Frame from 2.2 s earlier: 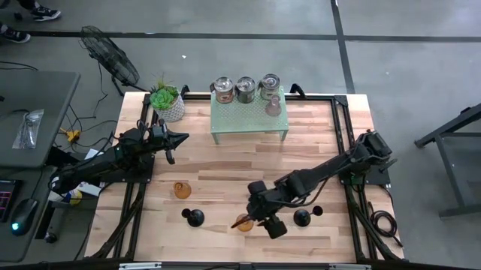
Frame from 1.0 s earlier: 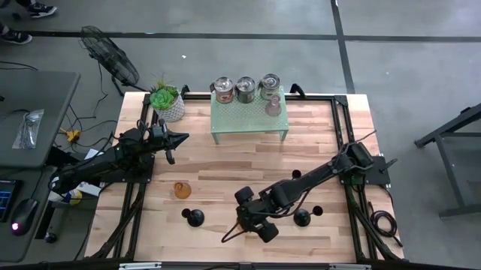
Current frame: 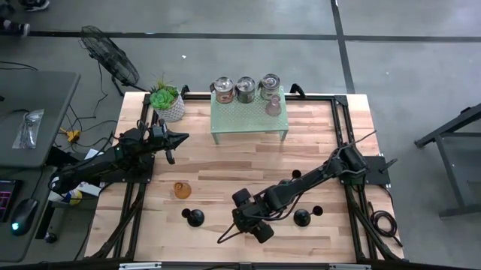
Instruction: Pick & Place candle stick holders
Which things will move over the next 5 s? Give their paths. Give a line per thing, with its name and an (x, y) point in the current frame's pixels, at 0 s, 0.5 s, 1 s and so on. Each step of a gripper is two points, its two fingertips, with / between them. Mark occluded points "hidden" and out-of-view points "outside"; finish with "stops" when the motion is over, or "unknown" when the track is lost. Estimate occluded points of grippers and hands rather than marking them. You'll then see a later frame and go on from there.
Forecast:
robot's right gripper: (248, 229)/(239, 215) (247, 227)/(240, 216) (246, 226)/(241, 217) (245, 226)/(241, 217) (244, 223)/(242, 214) (242, 203)/(243, 194) (243, 165)/(247, 157) (248, 119)/(254, 113) (249, 104)/(256, 100) stops

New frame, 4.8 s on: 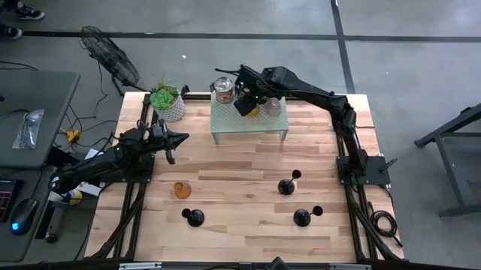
robot's right gripper: (250, 102)/(256, 97) (248, 102)/(255, 98) (248, 103)/(255, 98) (249, 103)/(255, 98) (249, 102)/(256, 97) (248, 101)/(255, 96) (248, 101)/(255, 96) (246, 103)/(254, 97) (245, 102)/(258, 92) (247, 105)/(257, 93) (259, 117)/(266, 105)

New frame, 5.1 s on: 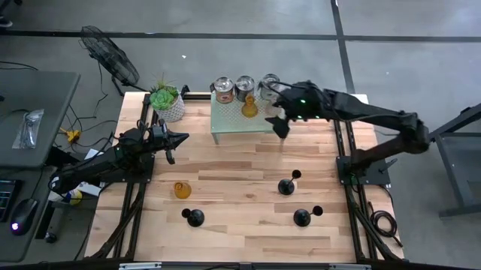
black metal candlestick holder: (289, 182) (289, 182) (289, 182) (289, 182) (289, 182) (289, 182) (289, 182) (288, 170) (285, 155) (277, 130) (268, 112)
robot's right gripper: (265, 119)/(271, 106) (283, 132)/(287, 118) (296, 159)/(294, 143) (303, 176)/(300, 160) (294, 184)/(291, 168) (293, 182)/(290, 168) (293, 181)/(291, 172) (291, 177)/(290, 170) (289, 151)/(290, 144) (282, 120)/(284, 114) (266, 104)/(269, 98)

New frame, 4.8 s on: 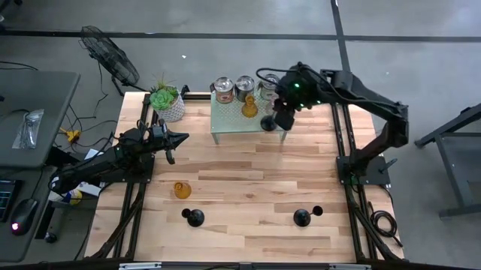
black metal candlestick holder: (271, 114) (264, 110) stops
robot's right gripper: (273, 109)/(275, 103) (263, 103)/(266, 98) (264, 103)/(267, 98) (264, 102)/(267, 97) (265, 102)/(268, 97) (264, 100)/(268, 95) (264, 100)/(268, 94) (263, 102)/(269, 93) (266, 104)/(274, 92) (287, 117)/(294, 103) (317, 157)/(318, 142)

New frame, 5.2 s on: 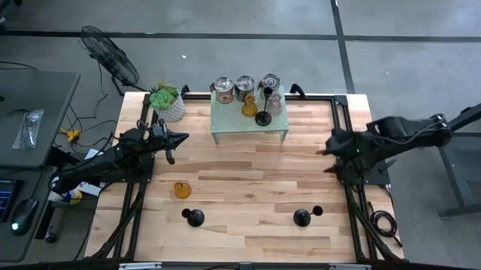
black metal candlestick holder: (307, 216) (307, 216) (307, 216) (307, 216) (307, 216) (307, 216) (307, 216) (305, 214) (302, 209) (288, 189) (268, 158)
robot's right gripper: (323, 172)/(322, 156) (322, 204)/(318, 190) (315, 223)/(311, 207) (315, 227)/(310, 211) (311, 225)/(307, 210) (311, 219)/(308, 209) (309, 216)/(307, 208) (308, 214)/(308, 211) (304, 210)/(304, 209) (291, 197)/(291, 197) (269, 153)/(269, 153)

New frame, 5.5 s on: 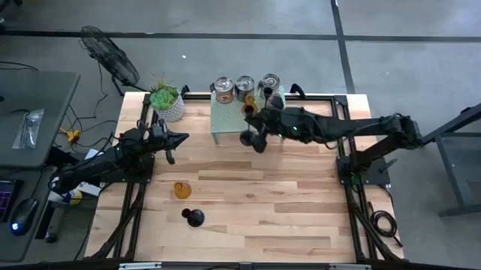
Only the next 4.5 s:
black metal candlestick holder: (248, 127) (245, 120) (245, 116) (251, 125) (257, 134) (257, 132) (252, 124) (249, 117) (250, 113) (250, 113)
robot's right gripper: (245, 118)/(245, 118) (239, 106)/(239, 105) (239, 105)/(239, 105) (239, 112)/(239, 112) (250, 120)/(250, 120) (259, 123)/(259, 123) (249, 112)/(249, 112) (247, 104)/(247, 104) stops

